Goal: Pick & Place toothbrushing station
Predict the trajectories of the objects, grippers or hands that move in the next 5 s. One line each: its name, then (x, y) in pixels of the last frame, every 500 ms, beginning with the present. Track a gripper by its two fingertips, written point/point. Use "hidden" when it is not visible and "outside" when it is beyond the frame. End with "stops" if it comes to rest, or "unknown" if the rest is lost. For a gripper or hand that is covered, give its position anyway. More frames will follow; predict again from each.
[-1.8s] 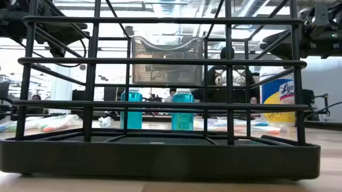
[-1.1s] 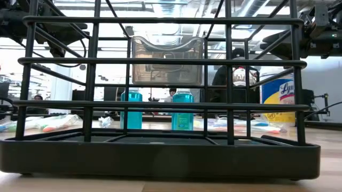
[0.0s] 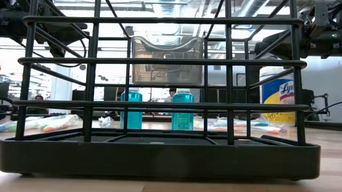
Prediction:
robot's left gripper: (90, 34)/(88, 28) (90, 32)/(88, 26) (91, 27)/(89, 20) (93, 11)/(90, 2) (98, 17)/(96, 8) (101, 28)/(101, 20) (104, 23)/(103, 15) (139, 24)/(138, 8) (130, 64)/(128, 50) (123, 79)/(118, 66) (132, 91)/(128, 79)
robot's right gripper: (261, 41)/(259, 47) (261, 41)/(259, 47) (261, 41)/(259, 47) (261, 41)/(259, 47) (262, 36)/(260, 42) (271, 9)/(267, 18) (265, 13)/(261, 25) (210, 5)/(211, 14) (208, 1)/(210, 13) outside/(203, 13) outside/(202, 12)

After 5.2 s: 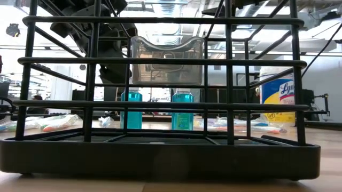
black wire caddy: (162, 93) (162, 93) (162, 93) (162, 93) (162, 93) (162, 93) (162, 93) (156, 91) (152, 87) (151, 92) (151, 92)
blue mouthwash bottle: (131, 105) (138, 88) (144, 71) (149, 54) (151, 35) (152, 17) (154, 10) (134, 45) (142, 52) (142, 46) (128, 58)
robot's left gripper: (135, 90)/(132, 77) (138, 92)/(136, 80) (139, 90)/(139, 86) (149, 30)/(149, 24) outside outside outside (149, 13)/outside (161, 21)/(161, 6) (162, 17)/(162, 1) (146, 29)/(146, 13)

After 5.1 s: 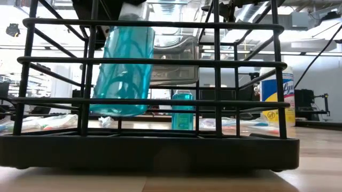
blue mouthwash bottle: (125, 62) (136, 67) (147, 73) (137, 77) (162, 74) (141, 83) (143, 81) (141, 77) (148, 80) (164, 81) (179, 82)
robot's left gripper: (147, 28)/(147, 12) (165, 34)/(166, 19) (155, 35)/(155, 19) (148, 41)/(147, 28) (168, 40)/(169, 29) (156, 49)/(154, 38) (154, 41)/(148, 30) (147, 32)/(136, 19) (160, 42)/(151, 33) (175, 49)/(157, 21) (180, 10)/outside
robot's right gripper: outside/(201, 8) outside/(201, 8) outside/(201, 5) outside/(201, 5) outside/(201, 5) outside/(201, 5) outside/(201, 4) outside/(201, 4) outside/(201, 2) stops

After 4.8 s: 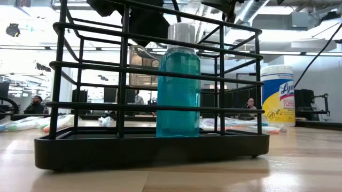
blue mouthwash bottle: hidden hidden hidden hidden hidden hidden hidden hidden hidden (164, 87) (162, 56)
robot's left gripper: (176, 39)/(160, 9) outside (135, 3)/outside (134, 24)/(134, 14) (129, 41)/(130, 32) (131, 39)/(132, 31) (131, 39)/(132, 30) (131, 39)/(131, 30) (131, 40)/(132, 31) (131, 40)/(132, 31) (132, 43)/(133, 34)
robot's right gripper: outside/(201, 2) outside/(200, 3) (206, 37)/(207, 52) (174, 46)/(175, 66) (174, 74)/(177, 91) (168, 79)/(171, 94) (164, 65)/(166, 81) (183, 85)/(185, 103) (178, 87)/(180, 100) (164, 78)/(165, 84) (147, 8)/(146, 18)

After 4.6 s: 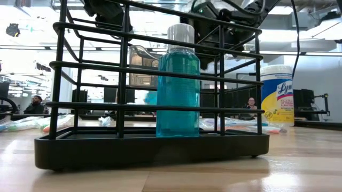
black wire caddy: (152, 90) (152, 90) (152, 90) (152, 90) (152, 90) (150, 89) (147, 85) (142, 87) (149, 89) (148, 86) (147, 84)
blue mouthwash bottle: (179, 82) (179, 82) (179, 82) (179, 82) (184, 81) (199, 81) (180, 83) (170, 85) (180, 86) (177, 84) (174, 82)
blue mouthwash bottle: (164, 87) (161, 48) (159, 9) (158, 8) hidden (148, 19) (138, 37) (136, 45) (150, 43) (146, 48) (143, 53)
Lysol wipes canister: (276, 97) (274, 96) (273, 96) (272, 96) (270, 96) stops
robot's left gripper: (131, 40)/(132, 31) (132, 44)/(133, 36) (126, 61)/(128, 55) (131, 52)/(132, 44) stops
robot's right gripper: (159, 68)/(160, 75) outside/(146, 3) outside/(157, 5) outside outside (143, 5)/(142, 21) (141, 13)/(141, 28) (134, 20)/(136, 31) (147, 18)/(148, 31) (144, 24)/(145, 35) (142, 26)/(144, 36)

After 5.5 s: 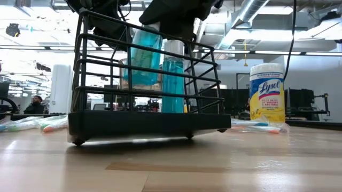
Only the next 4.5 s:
black wire caddy: (146, 84) (146, 88) (150, 92) stops
blue mouthwash bottle: (173, 82) (169, 89) (176, 93) stops
blue mouthwash bottle: (144, 54) (145, 65) (149, 83) (151, 87) stops
robot's left gripper: (132, 51)/(133, 44) (131, 52)/(132, 45) (125, 63)/(125, 57) (127, 61)/(128, 55) (150, 24)/(152, 17) outside outside (118, 3)/outside (117, 15)/(120, 9) (116, 24)/(120, 18)
robot's right gripper: (143, 28)/(144, 38) (144, 36)/(146, 44) (142, 28)/(147, 49) (130, 9)/(137, 36) outside outside (162, 8)/(169, 18) (204, 64)/(211, 67) (227, 97)/(235, 102) (241, 106)/(244, 109)

